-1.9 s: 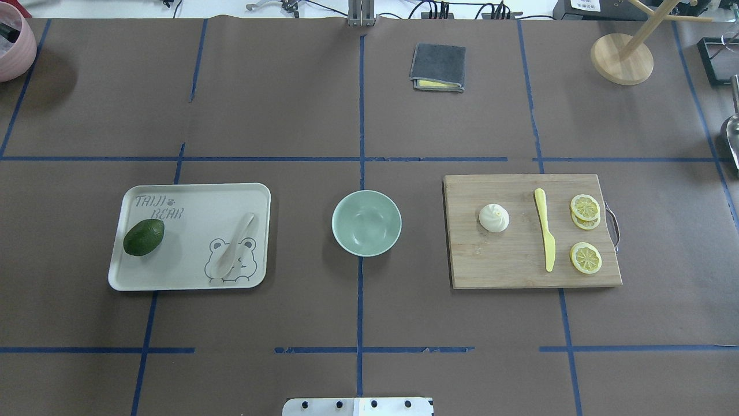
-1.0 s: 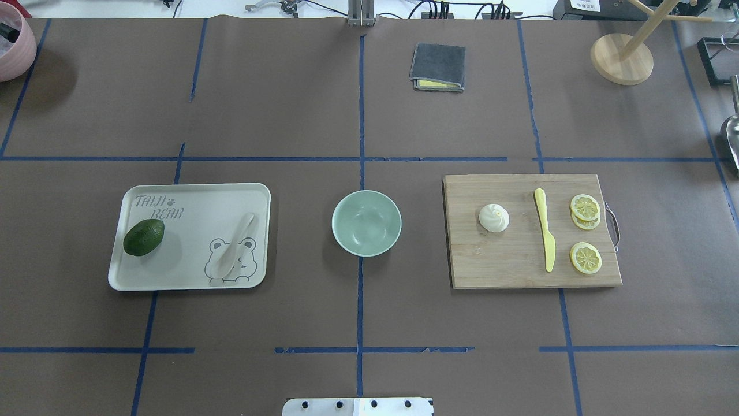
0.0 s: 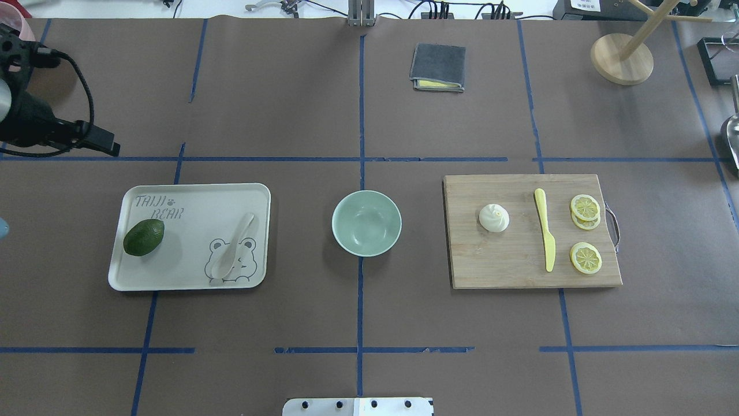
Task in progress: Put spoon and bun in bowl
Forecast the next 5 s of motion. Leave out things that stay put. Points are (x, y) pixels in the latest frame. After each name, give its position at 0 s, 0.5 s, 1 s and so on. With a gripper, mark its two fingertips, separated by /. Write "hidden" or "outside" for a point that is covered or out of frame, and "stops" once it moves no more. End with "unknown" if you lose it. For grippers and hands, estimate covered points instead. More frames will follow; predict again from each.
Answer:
white ceramic spoon: (233, 248) (233, 248) (233, 248) (233, 248) (233, 248) (233, 248) (233, 248) (233, 248) (236, 248) (237, 231) (235, 193)
robot's left gripper: (73, 146)/(118, 151) (155, 183)/(199, 183) (191, 207)/(234, 206) (208, 220)/(248, 220) (216, 229)/(252, 230) (220, 231)/(253, 232) (222, 234)/(252, 235) (227, 235)/(250, 235) (237, 234)/(245, 235) (231, 218)/(239, 218) (228, 173)/(236, 172)
robot's right gripper: outside outside (688, 128)/(731, 129) (630, 141)/(674, 144) (602, 153)/(645, 154) (587, 164)/(630, 163) (572, 167)/(615, 167) (555, 172)/(598, 172) (550, 175)/(593, 174) (526, 183)/(569, 181) (496, 201)/(539, 198)

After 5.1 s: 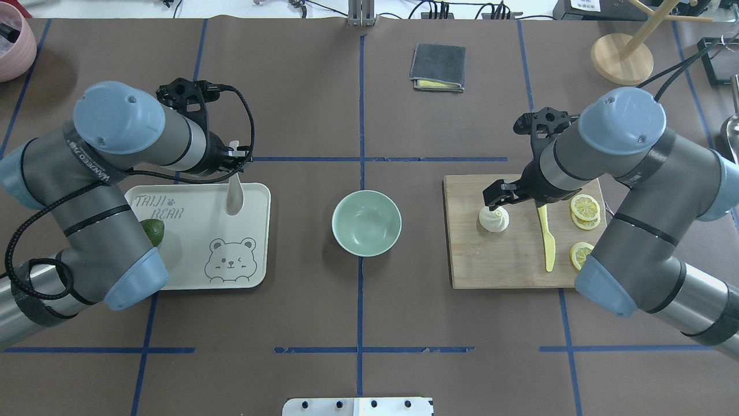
white ceramic spoon: (234, 186) (275, 185) (311, 197) (331, 199) (359, 204) (363, 205) (365, 211) stops
white steamed bun: (494, 217) (494, 217) (494, 217) (495, 216) (495, 202) (493, 181) (492, 173) (485, 168) (461, 171) (414, 190) (395, 198)
robot's left gripper: (232, 168)/(240, 167) (277, 166)/(284, 163) (301, 178)/(308, 174) (319, 180)/(327, 176) (349, 188)/(356, 184) (352, 190)/(359, 186) (344, 191)/(363, 179) (315, 174)/(355, 152) (226, 137)/(273, 126) (128, 110)/(180, 111) (33, 83)/(90, 95)
robot's right gripper: (492, 205)/(536, 202) (481, 217)/(523, 212) (481, 217)/(519, 213) (492, 216)/(501, 215) (492, 198)/(498, 197) (493, 175)/(497, 175) (490, 168)/(494, 168) (481, 163)/(486, 163) (453, 166)/(458, 165) (401, 190)/(405, 190) (363, 204)/(368, 204)

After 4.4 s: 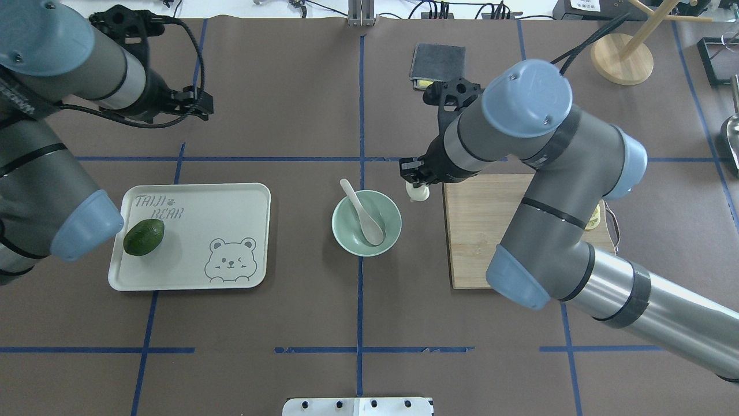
white steamed bun: (418, 188) (398, 197) (379, 205) (375, 217) (382, 229) stops
robot's left gripper: (145, 115)/(196, 114) (53, 89)/(109, 99) outside/(9, 86) outside outside outside outside outside stops
robot's right gripper: (412, 185)/(416, 185) (366, 204)/(371, 204) (349, 203)/(374, 203) (337, 201)/(384, 201) (336, 196)/(384, 196) (375, 151)/(423, 155) (480, 113)/(525, 115) (575, 106)/(620, 102) (699, 117)/outside outside outside

